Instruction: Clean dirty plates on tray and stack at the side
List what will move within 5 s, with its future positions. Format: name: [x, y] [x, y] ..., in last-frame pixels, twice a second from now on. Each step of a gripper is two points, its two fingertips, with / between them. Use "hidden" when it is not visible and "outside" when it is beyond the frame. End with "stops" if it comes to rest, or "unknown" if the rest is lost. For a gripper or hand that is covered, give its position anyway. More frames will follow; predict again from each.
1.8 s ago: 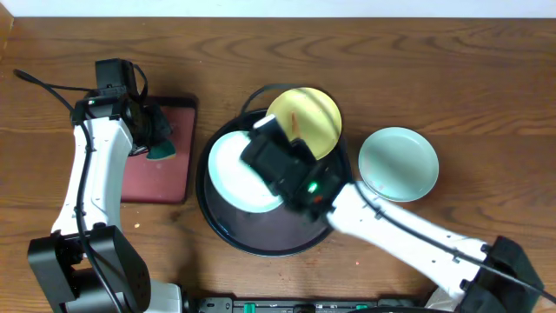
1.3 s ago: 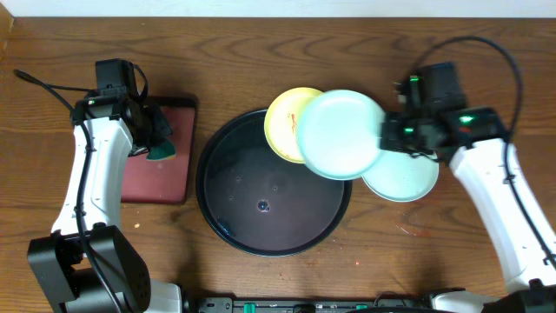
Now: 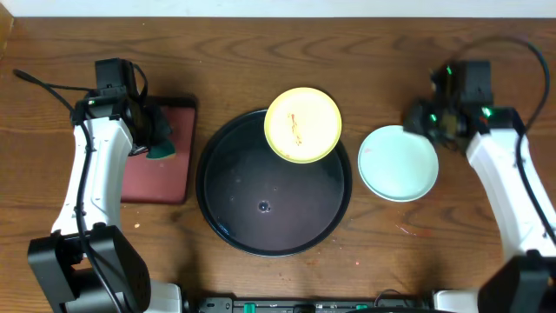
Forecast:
yellow plate: [303, 125] [303, 125] [300, 124] [289, 138] [278, 162] [275, 172] stops
green and yellow sponge: [160, 142] [160, 142] [160, 142] [160, 142] [160, 142] [165, 141] [185, 142] [228, 150] [255, 160] [265, 168] [271, 174]
robot's left gripper: [153, 134]/[155, 133] [153, 134]/[155, 133] [153, 134]/[155, 133] [153, 134]/[155, 133] [153, 134]/[155, 133] [154, 135]/[156, 134] [175, 133]/[178, 132] [226, 140]/[229, 140] [264, 170]/[267, 170] [277, 170]/[279, 170] [256, 173]/[258, 173]
robot's right gripper: [403, 117]/[417, 121] [332, 101]/[347, 100] [331, 112]/[332, 112] [331, 125]/[331, 125] [309, 161]/[309, 161] [308, 164]/[317, 163] [312, 169]/[313, 169] stops

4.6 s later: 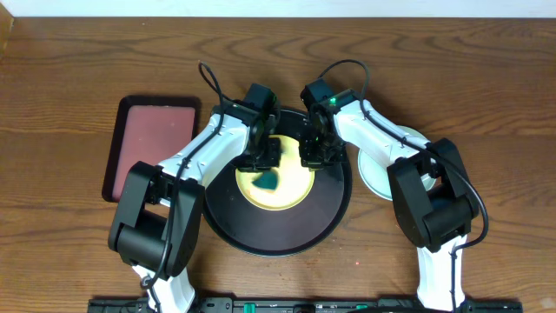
green and yellow sponge: [267, 170] [272, 175] [263, 170] [264, 173] [258, 173] [264, 167] [270, 172] [268, 177] [268, 171] [267, 164] [218, 145]
robot's left gripper: [268, 169]/[270, 169] [262, 175]/[265, 175] [267, 162]/[270, 161] [260, 174]/[263, 174] [261, 159]/[263, 159] [267, 175]/[269, 175] [254, 162]/[256, 162] [281, 179]/[283, 179] [254, 167]/[257, 166] [270, 167]/[273, 167] [220, 142]/[223, 142]

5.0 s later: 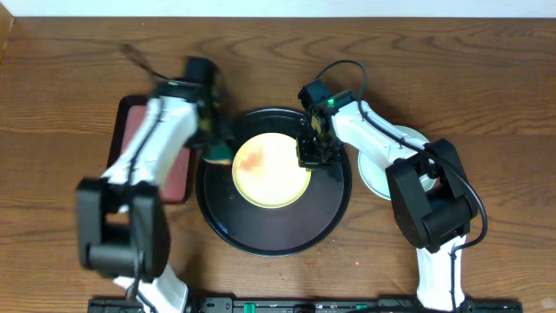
yellow plate: [272, 170] [272, 170] [286, 144] [297, 145] [301, 127] [301, 122] [322, 129] [358, 144] [394, 160] stops
green and yellow sponge: [218, 145] [176, 142] [179, 143] [179, 143] [179, 143] [179, 143] [179, 143] [179, 143] [179, 143] [171, 142] [158, 141]
robot's left gripper: [220, 142]/[223, 142] [172, 135]/[175, 134] [175, 137]/[178, 137] [175, 137]/[178, 137] [175, 137]/[178, 137] [175, 137]/[178, 137] [175, 137]/[178, 136] [175, 137]/[178, 136] [175, 136]/[178, 136] [167, 135]/[169, 134] [156, 133]/[159, 133]
robot's right gripper: [309, 169]/[309, 169] [310, 169]/[310, 169] [325, 136]/[325, 136] [331, 134]/[331, 134] [333, 126]/[333, 126] [327, 118]/[327, 118] [330, 133]/[330, 133] [391, 132]/[391, 132] [446, 167]/[446, 167] [420, 157]/[448, 167] [397, 116]/[439, 123]

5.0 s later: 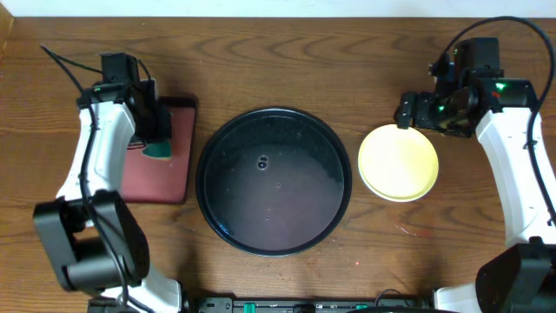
robot's left gripper: [156, 133]/[159, 133] [150, 141]/[174, 140] [120, 115]/[156, 112] stops
robot's right gripper: [397, 116]/[439, 123] [394, 120]/[437, 126] [418, 112]/[468, 117] [454, 141]/[516, 145] [463, 156]/[528, 161] [448, 165]/[509, 167] [417, 171]/[469, 167] [407, 177]/[456, 172] [404, 181]/[451, 176] stops

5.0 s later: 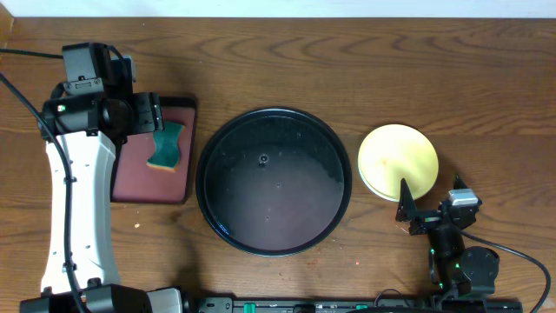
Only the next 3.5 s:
robot's left gripper: [120, 115]/[156, 111] [113, 104]/[151, 100] [136, 114]/[178, 121] [160, 164]/[198, 171] [163, 176]/[200, 181] stops

